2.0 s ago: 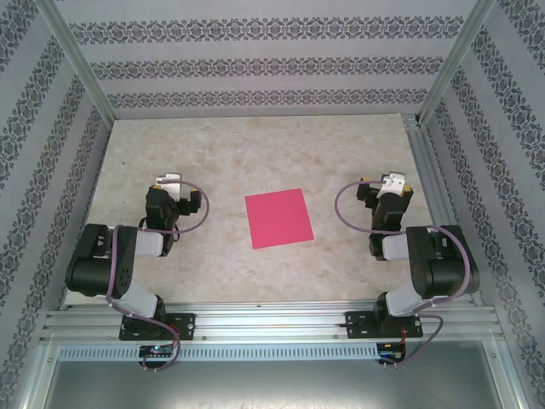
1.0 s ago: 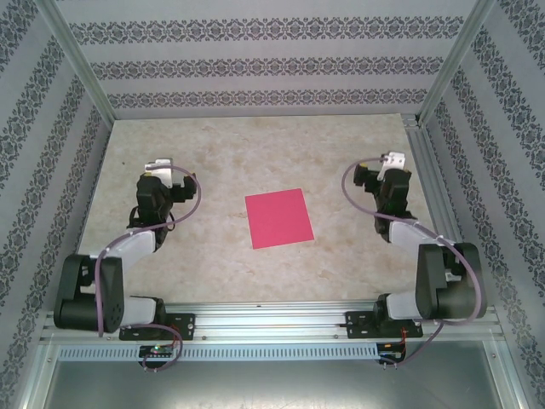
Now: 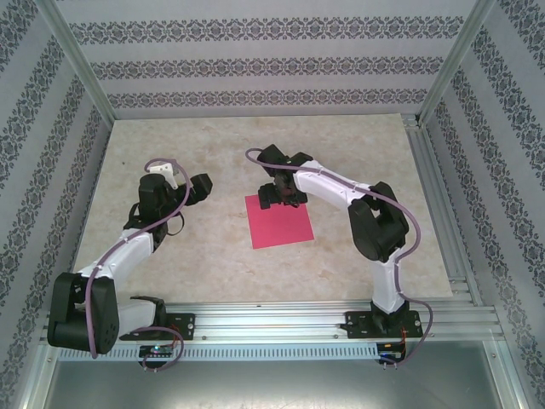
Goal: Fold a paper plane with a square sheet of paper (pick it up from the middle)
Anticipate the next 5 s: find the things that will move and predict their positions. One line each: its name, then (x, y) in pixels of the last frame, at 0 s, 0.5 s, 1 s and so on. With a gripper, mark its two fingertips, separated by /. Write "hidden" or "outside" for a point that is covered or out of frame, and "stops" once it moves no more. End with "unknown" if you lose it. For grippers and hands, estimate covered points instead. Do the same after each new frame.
robot's left gripper: (185, 186)/(207, 178) (206, 202)/(227, 196) stops
robot's right gripper: (268, 205)/(293, 201) (266, 213)/(289, 210) (265, 219)/(288, 215) (268, 218)/(284, 215) (264, 218)/(290, 213) (263, 219)/(288, 215) (268, 217)/(287, 215) (261, 216)/(288, 211) (262, 219)/(289, 214) (267, 217)/(285, 215) (270, 217)/(282, 215)

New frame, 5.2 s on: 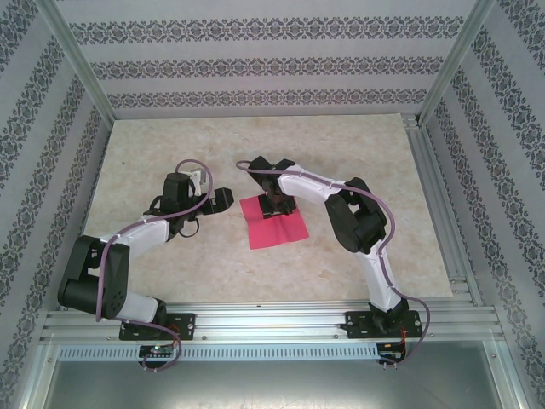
red square paper sheet: (273, 219) (272, 219) (268, 212) (270, 208) (280, 212) (286, 212) (290, 211) (290, 210) (294, 212) (297, 210) (299, 210)
robot's left gripper: (209, 201)/(231, 196) (209, 201)/(231, 196) (211, 200)/(232, 193) (228, 195)/(248, 189) (263, 200)/(283, 195) (272, 202)/(288, 198) (275, 201)/(285, 199) (281, 200)/(282, 200) (285, 209)/(286, 209) (294, 196)/(295, 195) (298, 194)/(301, 192)
robot's right gripper: (270, 217)/(281, 215) (270, 216)/(277, 215) (263, 208)/(270, 208) (277, 202)/(284, 207) (292, 206)/(300, 213) (296, 209)/(306, 216) (298, 207)/(308, 214) (298, 202)/(310, 210) (296, 196)/(307, 204) (299, 201)/(313, 211) (303, 193)/(315, 209)

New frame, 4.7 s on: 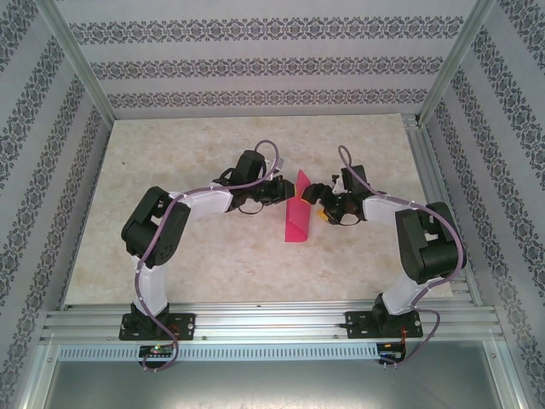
red square paper sheet: (298, 210) (299, 211) (300, 211) (303, 213) (305, 213) (306, 213) (313, 214) (321, 217) (320, 217) (317, 216) (315, 216)
robot's left gripper: (295, 195)/(297, 194) (300, 198)/(305, 196) (299, 202)/(313, 194) (302, 199)/(316, 190) (298, 188)/(303, 185) (309, 203)/(314, 199) (316, 208)/(321, 205) (319, 208)/(324, 205) (313, 202)/(318, 200) (305, 197)/(310, 194) (309, 197)/(314, 194)
robot's right gripper: (301, 199)/(315, 213) (305, 192)/(316, 209) (308, 185)/(318, 203) (311, 189)/(323, 206) (314, 187)/(326, 205) (318, 190)/(329, 208) (320, 194)/(332, 212) (328, 202)/(340, 216) (337, 212)/(342, 214) (319, 199)/(336, 205) (311, 190)/(328, 201)

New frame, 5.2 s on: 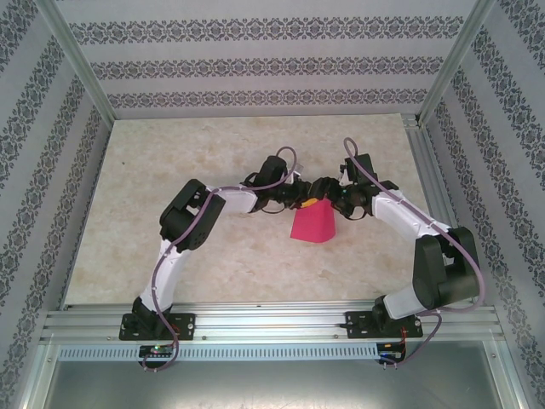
robot's left gripper: (316, 200)/(320, 196) (329, 209)/(333, 205) (329, 212)/(333, 208) (330, 212)/(334, 208) (331, 212)/(335, 208) (329, 213)/(333, 210) (329, 213)/(333, 209) (319, 206)/(323, 202) (302, 198)/(309, 191) (310, 196)/(315, 189) (314, 199)/(319, 193)
robot's right gripper: (312, 193)/(329, 204) (318, 197)/(335, 209) (323, 200)/(340, 213) (335, 209)/(347, 220) (339, 212)/(348, 220) (339, 210)/(348, 218) (340, 209)/(347, 215) (326, 202)/(336, 210) (312, 197)/(324, 207) stops

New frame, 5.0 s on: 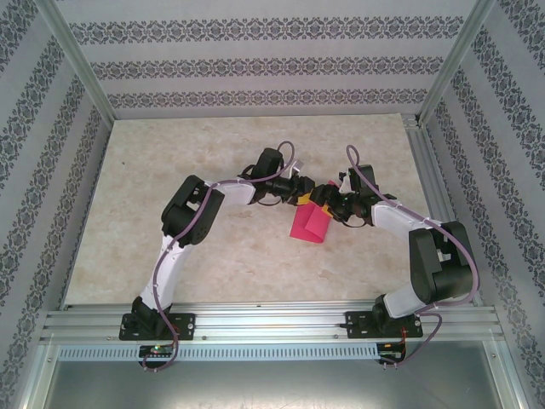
robot's left gripper: (314, 199)/(319, 193) (317, 200)/(322, 195) (321, 202)/(323, 200) (318, 206)/(318, 205) (312, 192)/(314, 191) (307, 203)/(308, 202) stops
robot's right gripper: (309, 199)/(320, 209) (309, 200)/(321, 210) (310, 203)/(321, 214) (311, 198)/(322, 209) (318, 200)/(328, 209) (319, 207)/(322, 209) (313, 207)/(316, 210) stops

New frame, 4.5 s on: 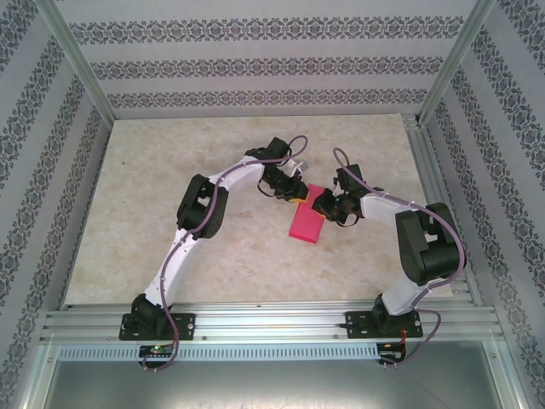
robot's left gripper: (304, 201)/(307, 201) (304, 202)/(307, 201) (303, 201)/(306, 201) (302, 201)/(304, 201) (301, 200)/(308, 198) (296, 193)/(301, 192) (305, 191)/(307, 189) (305, 198)/(307, 196) stops
robot's right gripper: (313, 209)/(317, 212) (312, 208)/(317, 211) (309, 206)/(314, 210) (309, 207)/(314, 211) (310, 212)/(314, 216) (310, 212)/(314, 215) (310, 212)/(314, 215) (309, 212)/(314, 215) (306, 213)/(311, 217) (304, 218)/(308, 222) (303, 216)/(307, 220)

